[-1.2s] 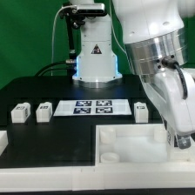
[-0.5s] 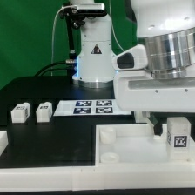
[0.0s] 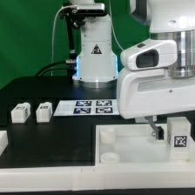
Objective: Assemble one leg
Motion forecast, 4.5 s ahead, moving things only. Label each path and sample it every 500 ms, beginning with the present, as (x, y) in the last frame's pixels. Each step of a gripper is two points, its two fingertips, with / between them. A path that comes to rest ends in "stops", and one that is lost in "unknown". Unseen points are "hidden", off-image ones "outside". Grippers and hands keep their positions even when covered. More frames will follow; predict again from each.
robot gripper: (161, 138)/(193, 132) (167, 135)/(192, 137) (170, 135)/(185, 142) (174, 135)/(185, 144) (165, 129)/(193, 145) (157, 134)/(193, 136) (161, 134)/(193, 135) (165, 135)/(191, 138) (169, 136)/(185, 142) (173, 137)/(179, 145)

